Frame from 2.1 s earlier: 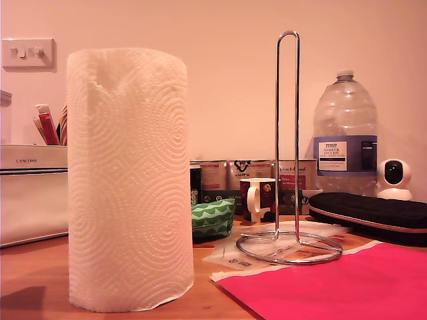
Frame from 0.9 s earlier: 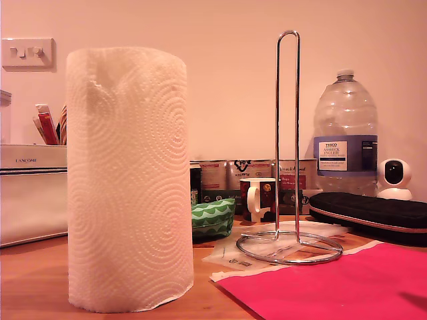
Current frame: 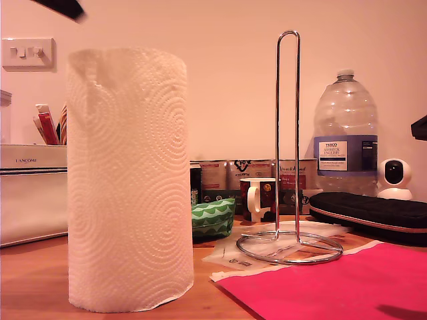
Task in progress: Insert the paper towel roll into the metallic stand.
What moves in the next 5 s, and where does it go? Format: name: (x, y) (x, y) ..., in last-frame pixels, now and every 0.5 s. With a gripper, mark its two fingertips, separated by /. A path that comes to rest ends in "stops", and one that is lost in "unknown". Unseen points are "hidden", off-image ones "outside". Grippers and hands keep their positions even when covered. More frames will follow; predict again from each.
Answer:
white paper towel roll: (129, 179) (128, 179) (120, 178) (119, 177) (123, 174) (126, 172) stops
left gripper: (81, 17)/(72, 9) (126, 52)/(109, 34) (127, 89)/(120, 74) (128, 90)/(126, 81) (131, 89)/(129, 79) (134, 87)/(132, 78) stops
right gripper: (412, 129)/(414, 135) (414, 132)/(417, 138) (415, 127)/(420, 134) (405, 96)/(420, 107) (375, 118)/(392, 124) (348, 146)/(365, 148) (320, 179)/(337, 176) (286, 207)/(307, 202) (272, 228)/(294, 221) (272, 226)/(284, 222) (272, 226)/(276, 224)

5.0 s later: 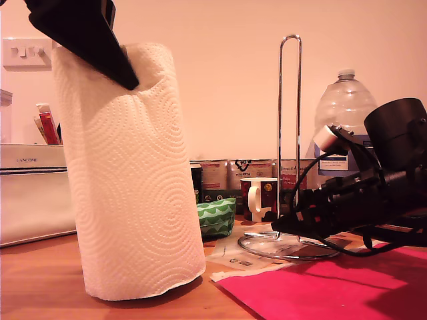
white paper towel roll: (127, 171) (124, 147) (122, 111) (111, 70) (80, 16) (96, 0) (109, 0) (113, 0) (123, 0) (136, 0) (141, 0)
metal wire towel stand: (290, 151) (290, 148) (291, 133) (289, 121) (280, 127) (286, 137) (294, 133) (287, 122) (286, 132) (284, 135) (284, 135)
left gripper: (135, 87)/(133, 78) (126, 66)/(125, 58) (122, 30)/(120, 26) (118, 2)/(117, 0) outside outside outside outside outside outside outside
right gripper: (272, 226)/(276, 224) (273, 224)/(277, 222) (279, 211)/(282, 209) (285, 204)/(288, 202) (295, 216)/(298, 213) (308, 225)/(310, 223) (313, 226)/(315, 223) (308, 214)/(310, 212) (311, 222)/(313, 219) stops

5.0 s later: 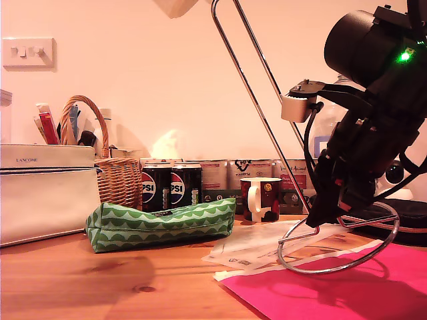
white paper towel roll: (141, 0) (143, 0) (141, 0) (144, 6) (148, 14) (152, 17) (156, 15) (151, 20) (141, 28) (138, 34) (152, 41)
metal wire towel stand: (284, 135) (276, 136) (273, 137) (269, 137) (265, 136) (251, 125) (222, 100) (197, 82) (178, 85) (167, 94) (175, 105)
right gripper: (310, 225)/(312, 222) (308, 221)/(310, 218) (313, 216)/(315, 213) (314, 215)/(316, 212) (316, 215)/(318, 213) (300, 206)/(303, 203) (261, 182)/(264, 180) (232, 163)/(236, 161) (208, 167)/(211, 165) (189, 175)/(193, 173) (193, 185)/(197, 183)

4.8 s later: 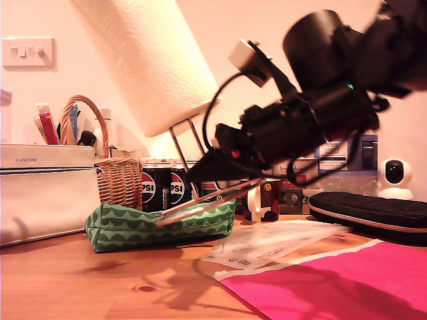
white paper towel roll: (143, 37) (165, 47) (160, 57) (165, 73) (166, 81) (162, 83) (158, 84) (151, 92) (152, 78) (155, 57) (154, 66)
metal wire towel stand: (167, 99) (187, 115) (183, 131) (185, 139) (182, 139) (175, 138) (167, 137) (162, 138) (162, 141) (163, 145) (161, 147)
left gripper: outside outside outside (171, 16)/(167, 9) (169, 17)/(165, 11) (165, 20)/(162, 13) (162, 22)/(159, 16) (156, 27)/(154, 20) (153, 31)/(150, 23) outside outside
right gripper: (187, 178)/(191, 176) (203, 195)/(207, 193) (193, 214)/(197, 212) (188, 223)/(195, 218) (201, 214)/(211, 208) (224, 197)/(234, 192) (246, 180)/(258, 177) (264, 146)/(274, 145) (272, 119)/(282, 119) (272, 120)/(282, 120) (273, 122)/(282, 122)

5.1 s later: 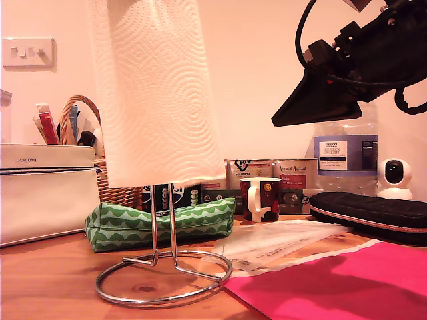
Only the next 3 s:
white paper towel roll: (154, 68) (168, 167) (173, 171) stops
metal wire towel stand: (161, 148) (169, 151) (173, 155) stops
right gripper: (273, 123)/(282, 122) (273, 123)/(282, 122) (275, 119)/(284, 119) (297, 119)/(307, 119) (350, 111)/(360, 112) (367, 83)/(377, 84) (383, 56)/(394, 57)

